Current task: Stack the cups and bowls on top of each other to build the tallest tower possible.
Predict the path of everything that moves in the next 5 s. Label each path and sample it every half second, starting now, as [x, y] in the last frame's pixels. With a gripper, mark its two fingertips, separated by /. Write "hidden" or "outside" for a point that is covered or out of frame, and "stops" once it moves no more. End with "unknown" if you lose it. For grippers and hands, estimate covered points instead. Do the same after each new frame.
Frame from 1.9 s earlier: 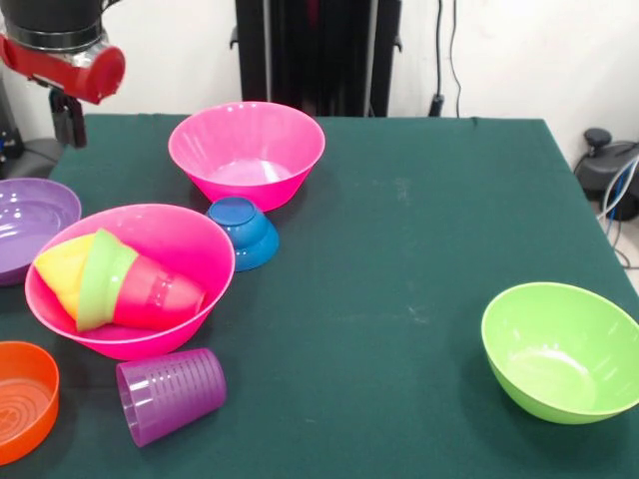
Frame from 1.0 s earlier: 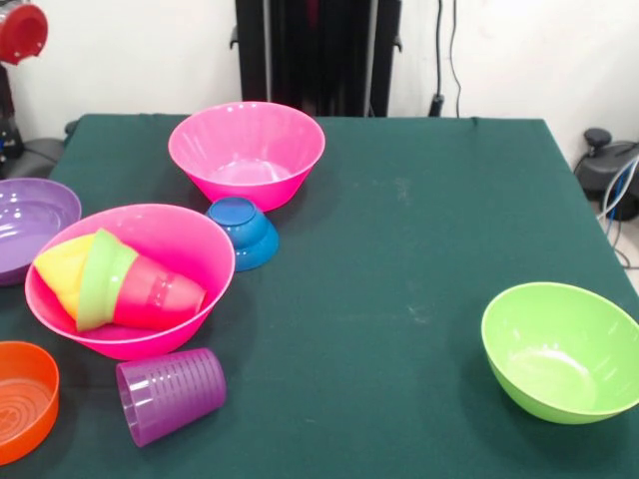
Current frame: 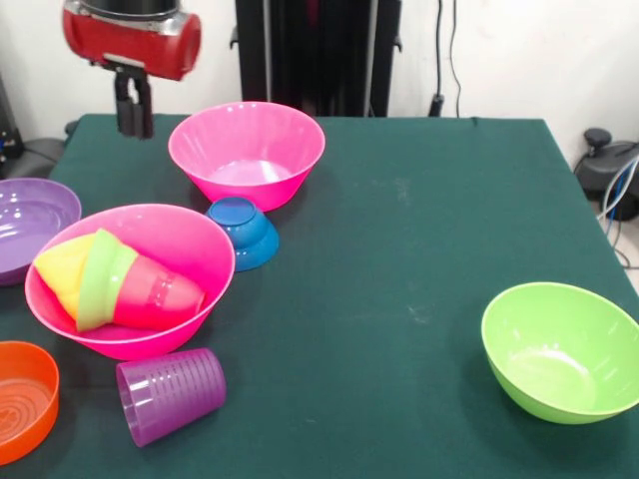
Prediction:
gripper: [144, 140]/[144, 140] [184, 148]/[143, 138] [217, 164]/[177, 155] [249, 201]/[211, 194] [231, 245]/[196, 238] [196, 275]/[185, 272] [199, 278]/[197, 278] [214, 283]/[181, 275] [224, 252]/[189, 243] [220, 221]/[182, 212] [223, 255]/[187, 246]

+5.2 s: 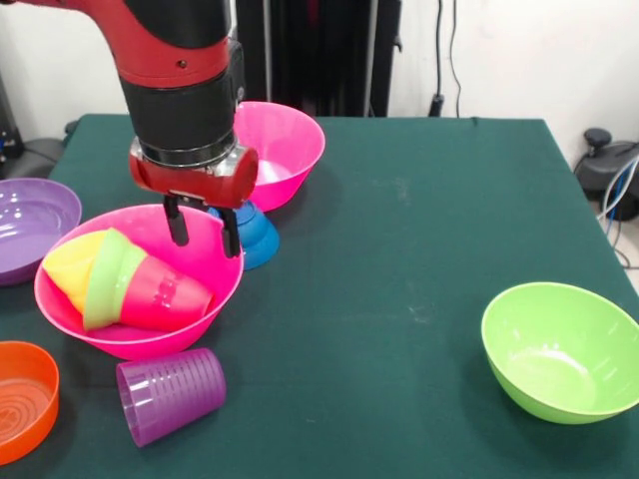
large pink bowl: [139, 280] [139, 280] [140, 280] [140, 278] [132, 278] [129, 255] [153, 219] [190, 211] [196, 225] [206, 233] [255, 219]
yellow cup: [87, 272] [87, 272] [88, 267] [91, 256] [88, 259] [84, 257] [99, 237] [130, 230] [133, 235] [135, 243] [184, 234]
small green bowl: [115, 279] [115, 279] [115, 275] [115, 266] [109, 270] [107, 263] [127, 239] [162, 233] [165, 239] [175, 247] [224, 236]
red cup: [164, 295] [164, 295] [163, 294] [160, 292] [156, 292] [163, 265] [189, 230] [227, 223] [232, 236] [246, 244] [295, 232]
gripper: [228, 257]/[191, 248] [254, 264]/[217, 255] [255, 305]/[219, 296] [218, 324]/[210, 322] [213, 324]/[206, 322] [210, 260]/[210, 260] [253, 212]/[253, 212] [288, 207]/[288, 207] [295, 230]/[295, 230] [309, 238]/[309, 238] [362, 219]/[362, 219]

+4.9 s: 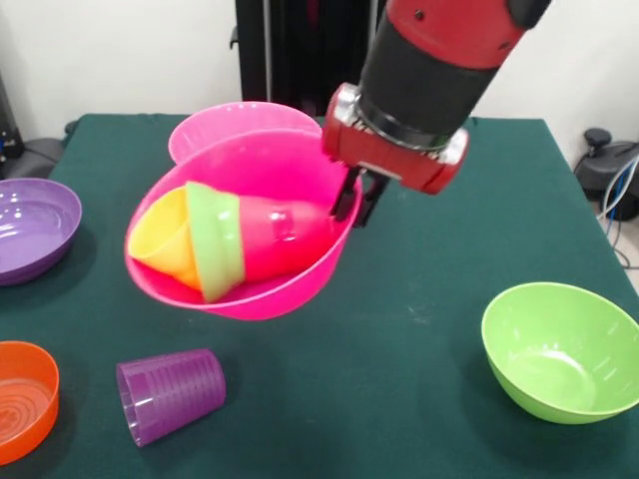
large pink bowl: [245, 224] [349, 182] [460, 155] [399, 181] [307, 189] [257, 153] [285, 112] [271, 116] [247, 111] [247, 66] [237, 31]
large pink bowl: [247, 155] [247, 155] [247, 155] [247, 155] [236, 141] [226, 128] stops
small blue bowl: hidden [236, 236] [236, 236] [236, 236] [222, 222] [194, 206] [184, 201] stops
purple ribbed cup: [170, 395] [170, 395] [170, 395] [170, 395] [168, 392] [166, 384] [165, 380] stops
yellow cup: [174, 238] [279, 194] [386, 167] [335, 186] [254, 189] [216, 176] [252, 151] [232, 149] [204, 141] [206, 100] [203, 83]
small green bowl: [215, 241] [313, 193] [422, 166] [356, 186] [270, 188] [234, 170] [264, 143] [248, 144] [226, 137] [226, 91] [218, 62]
red cup: [286, 237] [381, 191] [490, 161] [410, 178] [313, 182] [276, 152] [306, 117] [296, 125] [275, 120] [274, 69] [265, 29]
gripper: [355, 223]/[355, 223] [433, 184]/[433, 184] [563, 141]/[563, 141] [501, 145]/[501, 145] [311, 164]/[311, 164] [323, 150]/[323, 150] [367, 79]/[367, 79] [358, 90]/[358, 90] [309, 105]/[309, 105] [329, 44]/[329, 44] [318, 13]/[318, 13]

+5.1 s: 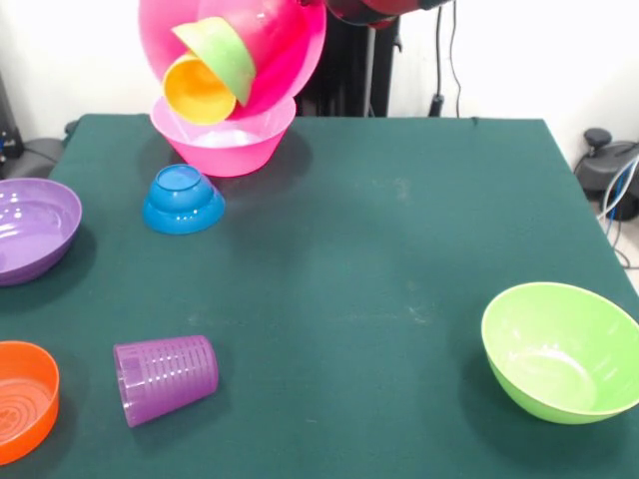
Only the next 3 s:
large pink bowl: [233, 27] [220, 13] [210, 3] [190, 3] [184, 22] [201, 59] [195, 137]
purple ribbed cup: [165, 379] [165, 379] [165, 379] [173, 402] [174, 405] [164, 381] [162, 369]
yellow cup: [202, 84] [193, 83] [163, 295] [153, 304] [162, 301] [162, 307] [162, 307]
small green bowl: [216, 60] [204, 44] [239, 259] [310, 285] [332, 265] [320, 274] [321, 274]
red cup: [262, 25] [244, 9] [192, 54] [206, 267] [215, 228] [236, 254] [235, 254]
gripper: [315, 11]/[315, 11] outside outside outside [275, 7]/[275, 7] [291, 31]/[281, 28] [302, 28]/[272, 18]

